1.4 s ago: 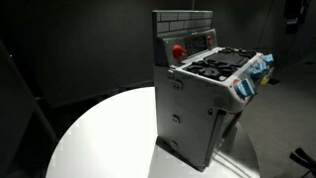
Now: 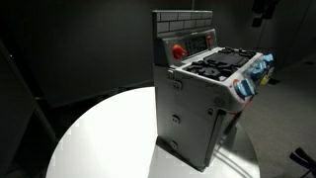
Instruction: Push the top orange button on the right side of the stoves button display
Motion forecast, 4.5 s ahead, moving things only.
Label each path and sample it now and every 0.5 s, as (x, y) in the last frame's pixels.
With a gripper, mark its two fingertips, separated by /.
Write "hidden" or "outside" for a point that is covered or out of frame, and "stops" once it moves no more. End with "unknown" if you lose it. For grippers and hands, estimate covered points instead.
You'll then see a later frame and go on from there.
robot gripper: (256, 26)/(267, 19) (232, 27)/(245, 21) (220, 33)/(233, 27) (215, 34)/(229, 28) (214, 36)/(228, 31) (212, 38)/(227, 32) (212, 39)/(226, 33) (213, 39)/(228, 33) (223, 34)/(237, 30) (238, 29)/(252, 26)

